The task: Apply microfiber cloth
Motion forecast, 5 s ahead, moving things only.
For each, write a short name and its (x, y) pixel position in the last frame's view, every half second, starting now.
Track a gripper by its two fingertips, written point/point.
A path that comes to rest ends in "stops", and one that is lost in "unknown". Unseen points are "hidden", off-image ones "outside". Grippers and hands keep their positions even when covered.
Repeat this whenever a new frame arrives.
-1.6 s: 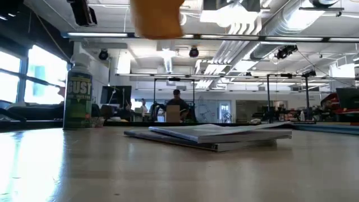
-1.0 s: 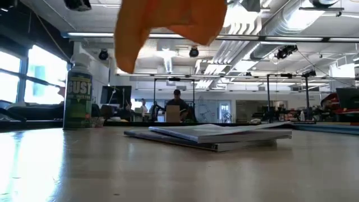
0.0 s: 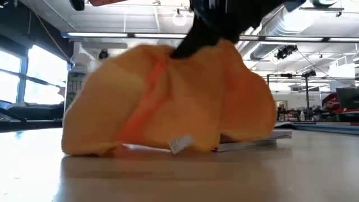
orange microfiber cloth: (170, 104) (171, 109) (173, 114) (174, 117) stops
pink smartphone: (109, 0) (114, 0) (118, 1) (121, 1) (121, 1) (121, 2) hidden hidden hidden hidden hidden
right gripper: (170, 56)/(176, 58) (153, 38)/(179, 52) (136, 21)/(182, 46) (127, 9)/(183, 42) (130, 7)/(181, 41) (134, 4)/(179, 39) (138, 2)/(180, 32) (141, 1)/(182, 23) (143, 0)/(182, 20) (157, 0)/(187, 11) (197, 63)/(202, 67)

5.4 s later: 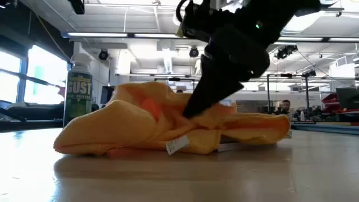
orange microfiber cloth: (167, 125) (155, 93) (156, 48) (157, 20) (159, 19) (160, 18) (157, 19) (156, 22) (156, 22) (160, 13) (156, 13)
pink smartphone: hidden hidden hidden hidden hidden hidden hidden hidden (125, 16) (134, 4) (137, 4)
left gripper: outside outside outside outside outside outside outside outside (118, 2)/(116, 0) outside (131, 1)/(133, 5)
right gripper: (183, 115)/(188, 118) (165, 39)/(169, 42) outside outside outside outside outside outside outside outside outside

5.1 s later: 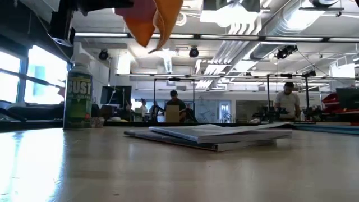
orange microfiber cloth: (155, 13) (153, 17) (167, 19) (163, 13) (195, 15) (250, 21) (276, 59) (298, 85) (311, 108) (311, 118) (311, 119)
pink smartphone: (137, 4) (130, 2) (128, 1) (136, 2) hidden hidden hidden hidden (61, 79) (103, 104) (94, 111)
left gripper: (131, 1)/(133, 5) outside outside outside outside outside outside outside (77, 81)/(69, 89) (110, 104)/(103, 110) (104, 109)/(97, 115)
right gripper: outside outside outside outside outside outside outside outside (288, 84)/(293, 86) (282, 106)/(288, 108) (289, 107)/(295, 110)

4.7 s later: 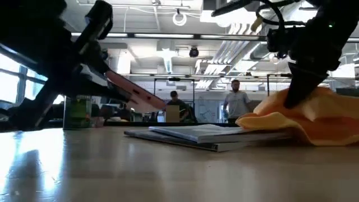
orange microfiber cloth: (311, 118) (311, 120) (312, 120) (312, 121) (319, 122) (335, 121) stops
pink smartphone: (134, 92) (67, 124) (73, 130) (68, 138) (65, 141) stops
left gripper: (132, 95)/(128, 100) (86, 118)/(76, 124) (88, 122)/(65, 124) (78, 104)/(42, 105) (73, 59)/(50, 66) (91, 24)/(78, 27) (97, 3)/(72, 12) (92, 0)/(67, 16) (83, 0)/(65, 23) (88, 16)/(65, 42) (99, 40)/(66, 63)
right gripper: (284, 106)/(289, 108) (293, 108)/(299, 111) (301, 107)/(307, 108) (291, 85)/(296, 89) (287, 75)/(291, 81) (344, 110)/(348, 113) (306, 93)/(312, 96) (291, 84)/(298, 88) (289, 80)/(294, 84) (285, 64)/(300, 75) (285, 43)/(311, 66)

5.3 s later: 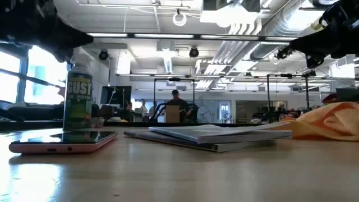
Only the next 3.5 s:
left gripper: (94, 39)/(63, 62) (89, 36)/(70, 63) (88, 34)/(71, 61) (88, 31)/(72, 58) stops
right gripper: (289, 44)/(311, 68) (288, 54)/(311, 74) stops

